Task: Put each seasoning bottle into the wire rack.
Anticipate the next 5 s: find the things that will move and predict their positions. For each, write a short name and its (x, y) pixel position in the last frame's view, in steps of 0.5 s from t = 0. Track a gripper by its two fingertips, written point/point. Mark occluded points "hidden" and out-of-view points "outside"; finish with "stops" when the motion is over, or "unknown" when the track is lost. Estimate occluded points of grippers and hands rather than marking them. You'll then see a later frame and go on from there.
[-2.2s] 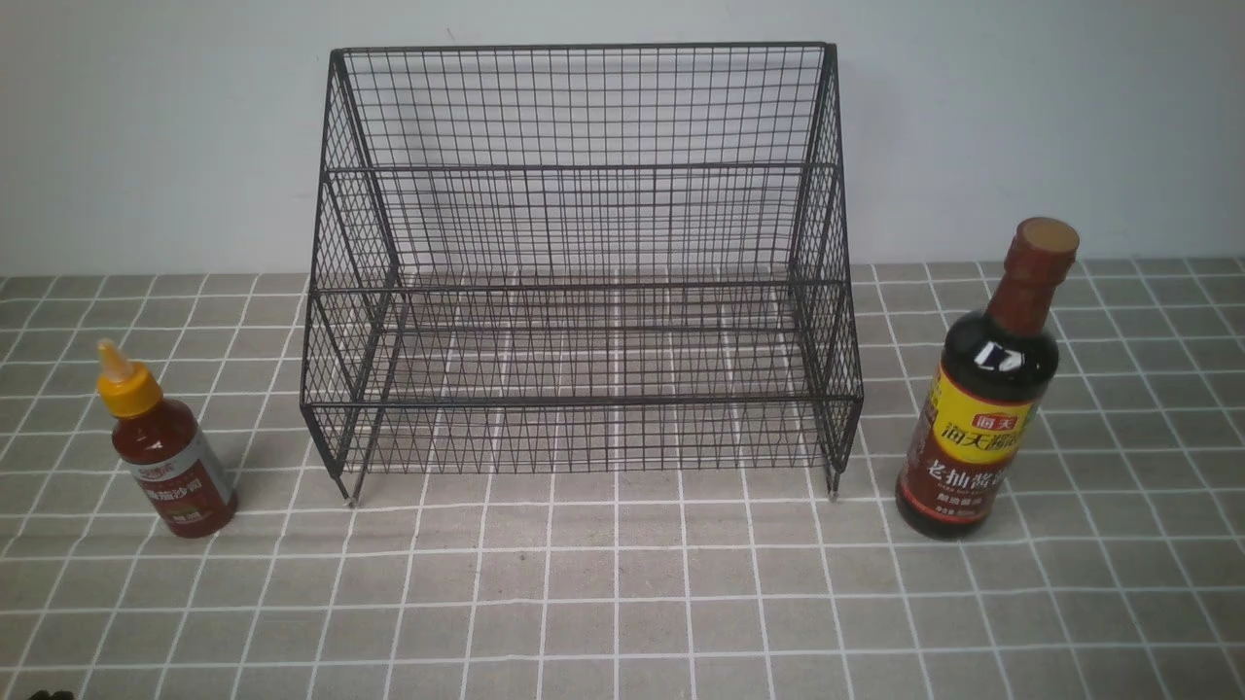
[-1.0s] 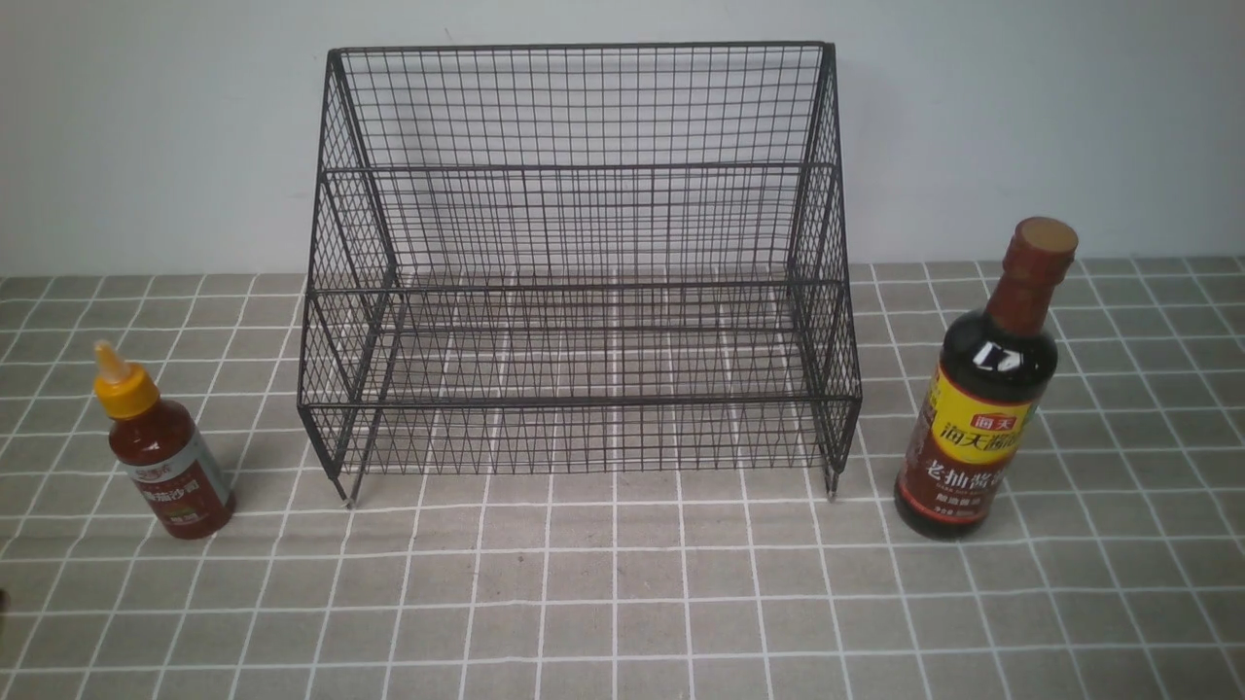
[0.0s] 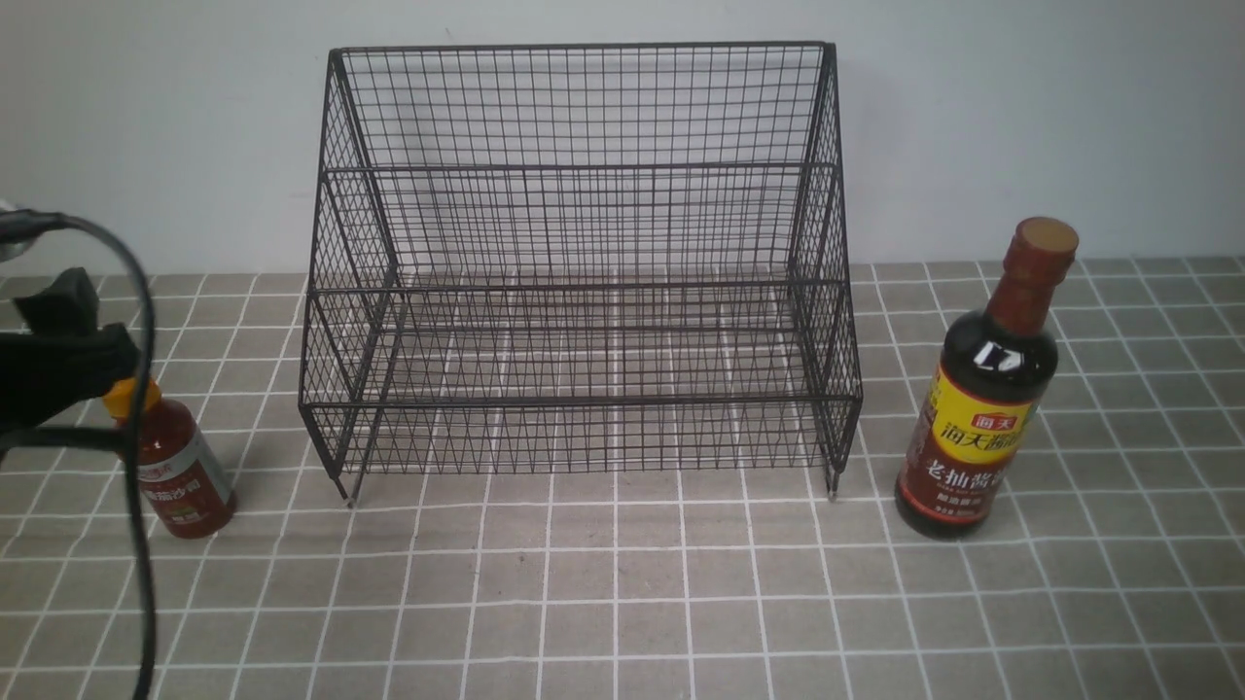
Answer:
red sauce bottle with yellow cap: (169, 447) (165, 447) (132, 387) (206, 200) (307, 278) (408, 356) (433, 371) stops
robot's left gripper: outside outside/(96, 319) (24, 254)/(78, 247) (71, 9)/(132, 7) (340, 123)/(389, 127) (405, 240)/(449, 245) (370, 208)/(449, 220) (319, 314)/(324, 315) outside outside outside

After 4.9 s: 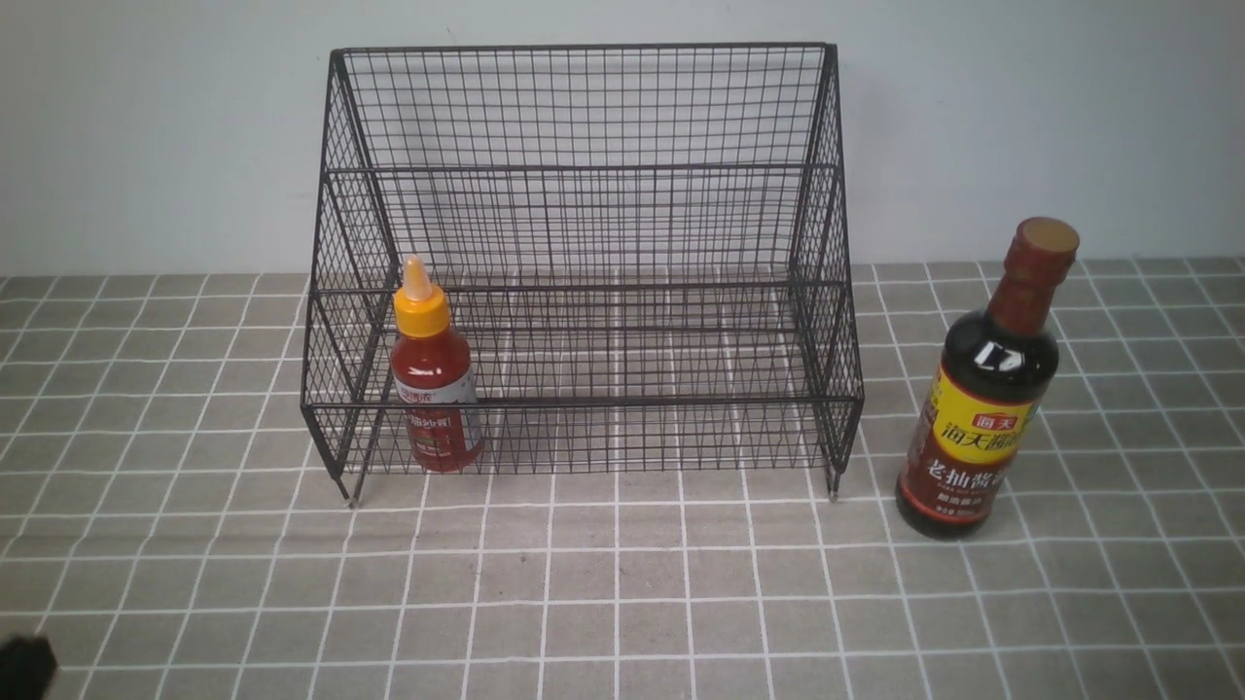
dark soy sauce bottle: (986, 389) (986, 389) (986, 389) (986, 389) (986, 389) (986, 389) (986, 389) (986, 389) (994, 389) (1108, 168) (953, 54)
robot's right gripper: outside outside outside outside outside outside (1192, 201)/(1205, 199) (978, 209)/(1070, 187) (983, 293)/(1028, 284) (1130, 10)/outside outside

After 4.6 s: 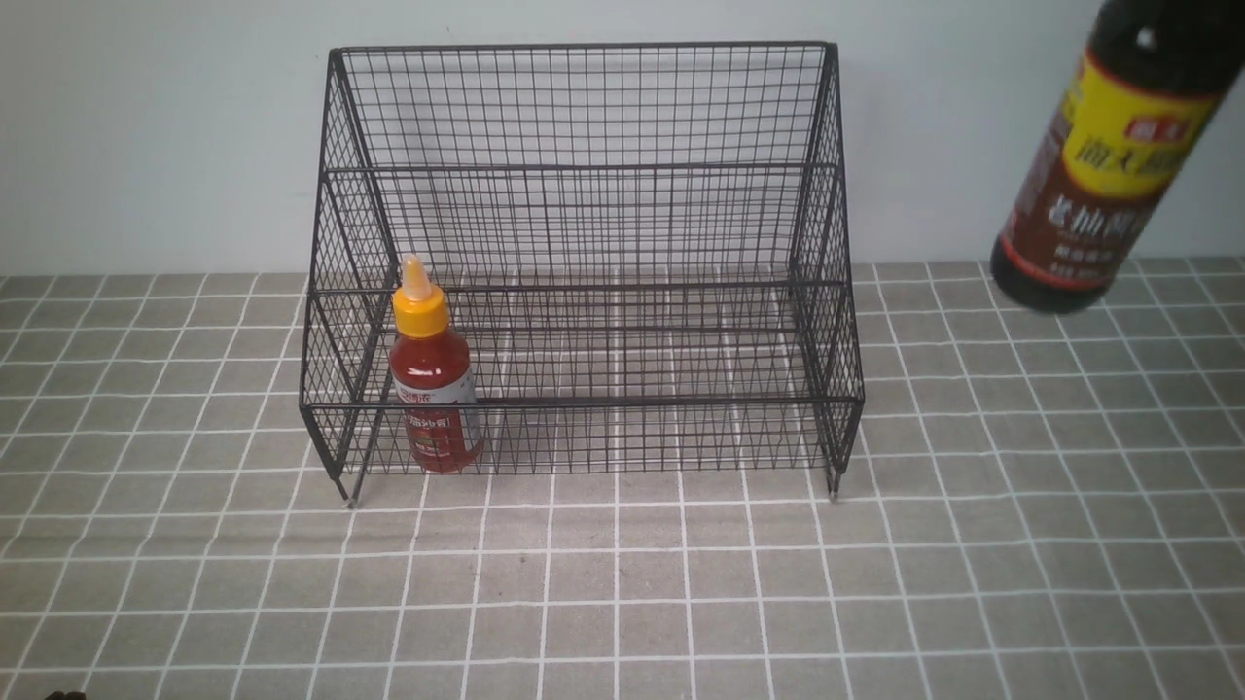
dark soy sauce bottle: (1138, 109) (886, 33) (791, 12) (774, 55) (760, 73) (747, 87) (743, 115) (766, 229) (765, 240) (757, 242) (753, 243)
robot's right gripper: outside outside outside outside outside outside outside (733, 129)/(774, 120) (730, 122)/(797, 111) (928, 58)/(1001, 43) outside

